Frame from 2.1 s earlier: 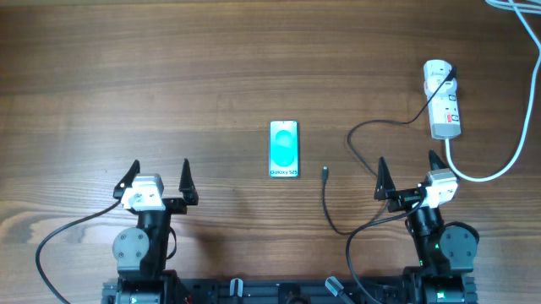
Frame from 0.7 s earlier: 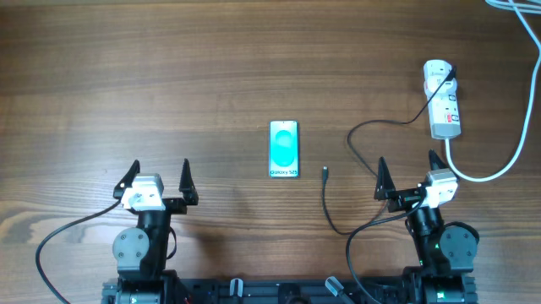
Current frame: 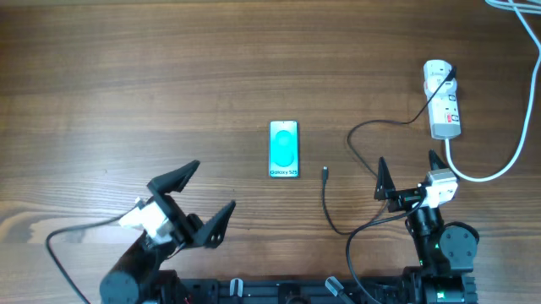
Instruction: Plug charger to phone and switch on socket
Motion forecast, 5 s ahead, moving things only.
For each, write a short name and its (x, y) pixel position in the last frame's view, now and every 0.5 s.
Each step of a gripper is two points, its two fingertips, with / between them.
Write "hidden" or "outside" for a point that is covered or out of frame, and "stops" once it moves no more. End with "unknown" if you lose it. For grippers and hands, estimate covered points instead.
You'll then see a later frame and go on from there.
robot's left gripper: (198, 161)/(232, 199) (169, 142)/(209, 155) (208, 140)/(238, 136) (230, 134)/(277, 128) (262, 132)/(303, 129) (270, 141)/(308, 139) (267, 146)/(305, 146) (267, 148)/(304, 147) (267, 148)/(304, 148) (270, 149)/(300, 149) (271, 150)/(299, 149)

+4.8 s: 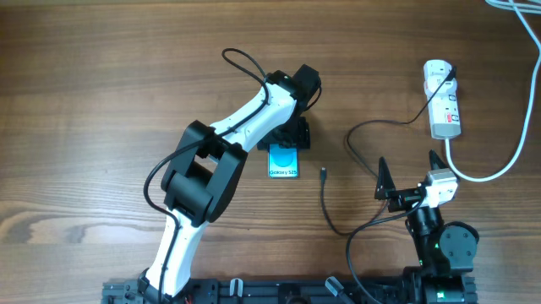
phone with turquoise screen: (283, 149) (283, 150) (293, 134) (298, 118) (287, 103) (276, 88) (271, 82) stops
robot's left gripper: (271, 149)/(299, 149) (271, 150)/(298, 150) (282, 144)/(311, 140) (294, 121)/(310, 101) (290, 103)/(294, 74) (271, 91)/(272, 61) stops

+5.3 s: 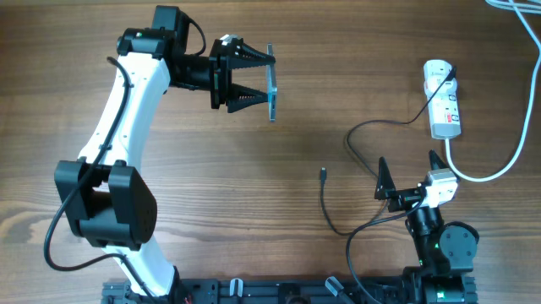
robot's right gripper: (382, 159)/(428, 152) (382, 159)/(428, 152) (382, 159)/(428, 152) (382, 159)/(428, 152) (382, 159)/(428, 152) (382, 159)/(428, 152) (382, 159)/(428, 152) (382, 159)/(428, 152) (382, 159)/(428, 152) (377, 159)/(402, 157) (397, 159)/(413, 151)

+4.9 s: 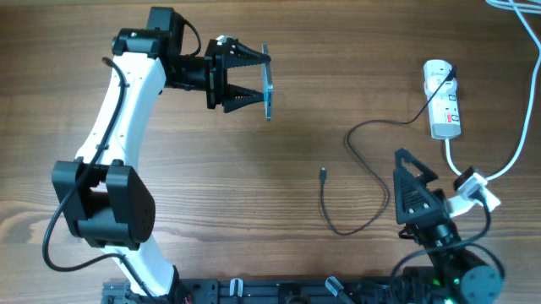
phone with turquoise screen: (267, 82) (267, 82) (267, 82) (267, 82) (267, 82) hidden hidden hidden hidden hidden (277, 74)
robot's left gripper: (266, 93)/(267, 62) (266, 93)/(267, 62) (266, 93)/(267, 62) (266, 93)/(267, 62) (266, 93)/(267, 62) (266, 94)/(267, 61) (266, 94)/(267, 61) (266, 95)/(267, 62) (266, 90)/(267, 59) (265, 91)/(266, 57) (265, 96)/(265, 48)
robot's right gripper: (397, 168)/(399, 151) (370, 147)/(399, 139) (304, 145)/(356, 132) (245, 113)/(299, 102) (249, 96)/(283, 93) (251, 90)/(283, 88) (251, 90)/(276, 88) (252, 90)/(271, 89) (253, 88)/(269, 86) (262, 86)/(266, 85) (266, 79)/(268, 80)

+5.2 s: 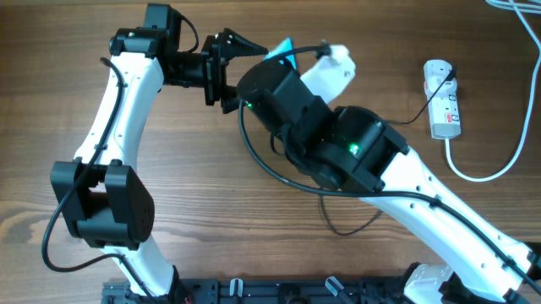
phone with turquoise screen: (277, 74) (277, 81) (273, 82) (272, 81) (272, 80) (272, 78) (269, 73) (256, 75) (237, 81) (221, 87) (219, 89)
robot's left gripper: (265, 93)/(265, 52) (265, 89)/(265, 56) (265, 85)/(265, 61) (265, 83)/(265, 63) (265, 80)/(265, 66) (265, 74)/(265, 74) (265, 73)/(265, 72) (263, 72)/(264, 71) (230, 75)/(230, 75) (218, 90)/(218, 89) (217, 90)/(217, 90)
robot's right gripper: (281, 78)/(283, 80) (277, 86)/(277, 88) (270, 83)/(270, 85) (271, 82)/(272, 84) (267, 80)/(268, 82) (267, 65)/(273, 92) (325, 59)/(372, 92) (319, 149)/(370, 154) (306, 171)/(349, 172) (309, 175)/(338, 176) (313, 180)/(334, 182)

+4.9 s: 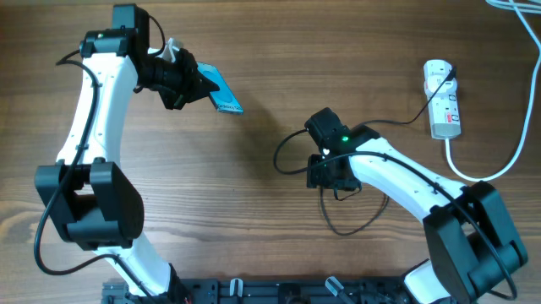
phone with turquoise screen: (219, 89) (219, 89) (219, 89) (219, 89) (219, 89) (219, 89) (219, 89) (250, 75) (303, 88) (313, 84) (317, 87)
black charger cable: (370, 162) (370, 162) (370, 162) (370, 162) (370, 162) (371, 162) (371, 162) (366, 160) (364, 159) (362, 153) (361, 150)
robot's left gripper: (217, 90)/(217, 90) (217, 90)/(217, 90) (217, 90)/(217, 90) (217, 91)/(217, 90) (217, 91)/(217, 90) (217, 91)/(217, 90) (217, 91)/(217, 90) (249, 74)/(249, 74) (299, 94)/(299, 94) (311, 87)/(311, 87) (317, 91)/(318, 91)
robot's right gripper: (313, 181)/(336, 183) (316, 183)/(333, 185) (316, 185)/(330, 186) (321, 184)/(326, 185) (321, 183)/(326, 184) (322, 184)/(328, 185) (325, 185)/(325, 185) (311, 179)/(312, 179) (314, 178)/(314, 178) (310, 165)/(311, 165) (315, 150)/(316, 150)

